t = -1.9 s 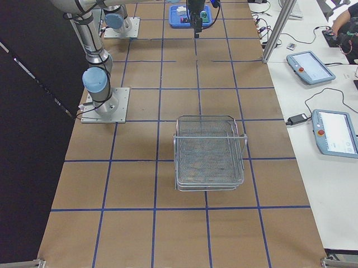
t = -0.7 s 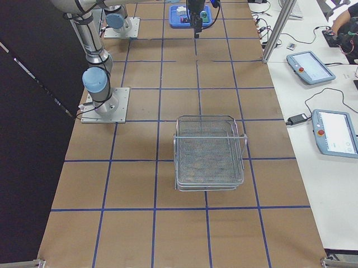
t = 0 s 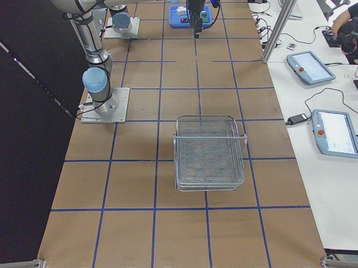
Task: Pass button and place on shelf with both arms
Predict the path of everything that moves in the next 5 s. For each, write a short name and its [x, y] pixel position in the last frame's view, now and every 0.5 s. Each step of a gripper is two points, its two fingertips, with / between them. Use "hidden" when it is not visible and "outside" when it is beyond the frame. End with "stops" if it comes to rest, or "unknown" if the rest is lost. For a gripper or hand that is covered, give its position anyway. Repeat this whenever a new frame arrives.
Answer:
red push button with black body: [184, 20] [184, 20] [184, 20] [184, 20] [184, 20] [184, 18] [185, 15] [186, 13] [184, 13] [181, 13] [179, 13]
robot's left gripper: outside [183, 8]/[184, 14] [182, 13]/[183, 18] [182, 15]/[183, 21] [182, 17]/[182, 21] [182, 18]/[183, 20] [183, 15]/[184, 16] [185, 13]/[186, 12] [183, 15]/[184, 11] [179, 15]/[180, 10] [178, 15]/[179, 9]

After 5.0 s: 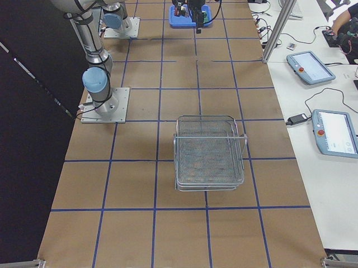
robot's left gripper: [178, 15]/[179, 9] [178, 14]/[179, 8] [177, 14]/[179, 8] [177, 14]/[178, 8] [177, 14]/[178, 8] [177, 14]/[178, 8] [177, 14]/[178, 8] [177, 14]/[178, 8] [177, 14]/[178, 8] [178, 14]/[179, 9] [177, 17]/[181, 1]
robot's right gripper: [194, 23]/[198, 33] [196, 23]/[199, 33] [199, 27]/[201, 41] [204, 16]/[201, 35] [205, 7]/[200, 25] [200, 5]/[195, 22] [196, 5]/[191, 21] [190, 2]/[185, 18] [189, 3]/[185, 15] [188, 5]/[186, 13] [188, 6]/[186, 14]

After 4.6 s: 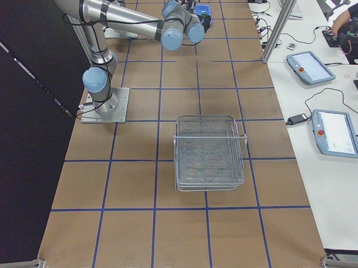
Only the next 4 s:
red push button with black body: hidden hidden hidden [190, 65] [196, 99] [202, 123] [204, 124] [207, 125] [208, 125]
robot's left gripper: [177, 15]/[179, 9] [178, 16]/[182, 1] [188, 13]/[193, 0] [191, 14]/[197, 9] [191, 3]/[195, 6] outside stops
robot's right gripper: [188, 5]/[186, 13] [189, 7]/[186, 15] [192, 30]/[190, 38] [196, 71]/[196, 79] [209, 111]/[209, 118] [209, 122]/[210, 130] [211, 116]/[212, 131] [212, 87]/[215, 100] [209, 47]/[209, 58]

